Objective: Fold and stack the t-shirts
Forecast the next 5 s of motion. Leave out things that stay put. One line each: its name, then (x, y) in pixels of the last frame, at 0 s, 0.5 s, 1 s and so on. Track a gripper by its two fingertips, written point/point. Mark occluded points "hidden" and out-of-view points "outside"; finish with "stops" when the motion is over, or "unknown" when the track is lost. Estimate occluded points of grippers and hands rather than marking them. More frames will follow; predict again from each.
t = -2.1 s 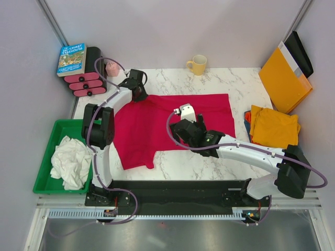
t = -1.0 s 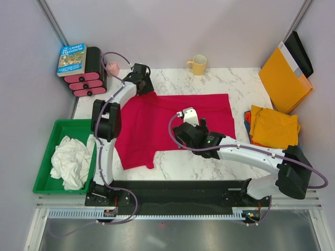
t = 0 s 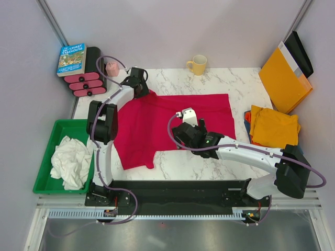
robot's left gripper: (142, 96)/(147, 93) (143, 94)/(146, 93) (144, 97)/(144, 97) (141, 99)/(141, 99) (137, 115)/(137, 115) (140, 123)/(140, 123) (141, 98)/(141, 98) (138, 121)/(138, 121) (143, 121)/(143, 121) (136, 123)/(144, 122) (130, 119)/(135, 117)

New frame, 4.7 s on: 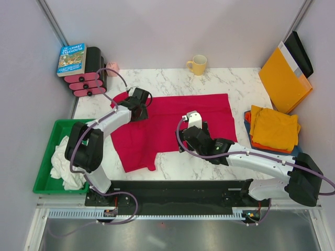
robot's left gripper: (135, 119)/(143, 117) (127, 120)/(132, 118) (125, 120)/(127, 119) (124, 120)/(124, 120) (121, 122)/(121, 122) (119, 128)/(127, 124) (133, 106)/(137, 105) (137, 111)/(140, 109) (137, 108)/(141, 107) (140, 103)/(144, 102) (136, 100)/(142, 98)
robot's right gripper: (180, 141)/(197, 135) (182, 142)/(199, 136) (182, 142)/(199, 136) (182, 142)/(199, 136) (180, 143)/(197, 137) (181, 142)/(198, 136) (202, 102)/(202, 102) (207, 97)/(207, 97) (213, 100)/(213, 100) (217, 93)/(217, 93) (207, 86)/(221, 92)

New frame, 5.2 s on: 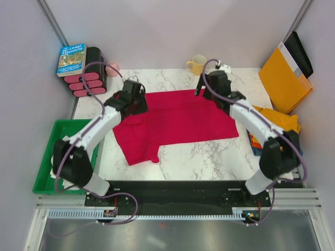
robot's left gripper: (140, 110)/(147, 109) (135, 163)/(142, 162) (135, 173)/(141, 171) (135, 165)/(141, 164) (130, 155)/(136, 152) (134, 138)/(140, 135) (127, 153)/(133, 151) (124, 164)/(130, 162) (131, 161)/(131, 160) (126, 161)/(140, 155) (129, 163)/(144, 157)
robot's right gripper: (198, 90)/(215, 94) (206, 127)/(222, 128) (205, 131)/(222, 131) (205, 133)/(222, 133) (205, 134)/(221, 134) stops

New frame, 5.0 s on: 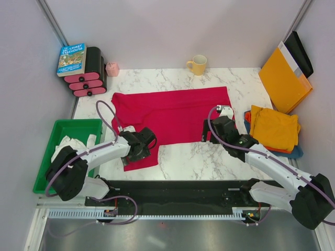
robot's left gripper: (129, 162)/(143, 156) (133, 166)/(147, 160) (136, 168)/(146, 164) (142, 167)/(142, 167) (140, 167)/(140, 167) (139, 167)/(139, 167) (139, 166)/(139, 166) (138, 166)/(138, 166) (139, 166)/(139, 166) stops
robot's right gripper: (203, 134)/(219, 134) (201, 135)/(218, 135) (201, 134)/(218, 134) (202, 134)/(218, 134) (219, 136)/(229, 139) (228, 138)/(237, 142) (233, 138)/(242, 143) (233, 133)/(242, 138) (232, 137)/(241, 142) (232, 135)/(236, 138) (235, 142)/(235, 142)

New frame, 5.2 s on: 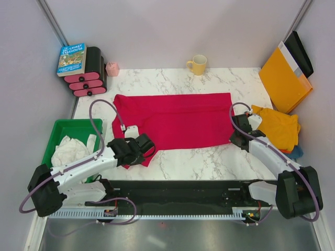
red t-shirt: (170, 124) (172, 124) (173, 119) (174, 117) (175, 114) (175, 113) (175, 112) (175, 112) (175, 113) (174, 118) (172, 125)
robot's left gripper: (137, 159)/(137, 159) (134, 153)/(134, 153) (128, 130)/(128, 130) (132, 119)/(132, 119) (132, 113)/(132, 113) (135, 110)/(135, 110) (135, 110)/(135, 110) (132, 108)/(134, 107) (140, 125)/(140, 125) (138, 134)/(138, 134) (131, 144)/(131, 144)
robot's right gripper: (236, 141)/(236, 141) (237, 140)/(237, 140) (234, 129)/(234, 129) (233, 117)/(233, 117) (234, 112)/(234, 112) (232, 110)/(232, 110) (229, 108)/(230, 109) (223, 103)/(226, 104) (223, 118)/(223, 118) (224, 126)/(224, 126) (228, 139)/(228, 139)

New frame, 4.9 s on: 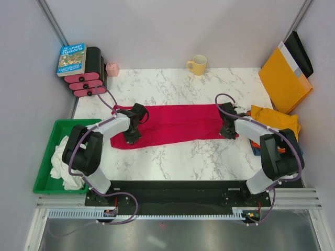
red t-shirt: (172, 125) (172, 125) (172, 125) (172, 125) (172, 124) (173, 123) (173, 123) (173, 123) (173, 123) (177, 122) (185, 127)
robot's left gripper: (132, 143)/(132, 143) (132, 136)/(133, 136) (131, 136)/(131, 136) (134, 136)/(134, 136) (137, 128)/(137, 128) (145, 111)/(145, 111) (138, 114)/(138, 114) (136, 138)/(136, 138) (137, 146)/(137, 146) (136, 131)/(136, 131) (147, 106)/(147, 106)
robot's right gripper: (227, 137)/(227, 137) (226, 127)/(228, 128) (214, 107)/(219, 109) (204, 113)/(209, 114) (202, 115)/(207, 116) (203, 118)/(208, 119) (207, 109)/(207, 109) (208, 90)/(208, 90) (209, 101)/(209, 101) (215, 117)/(215, 117) (211, 142)/(211, 142)

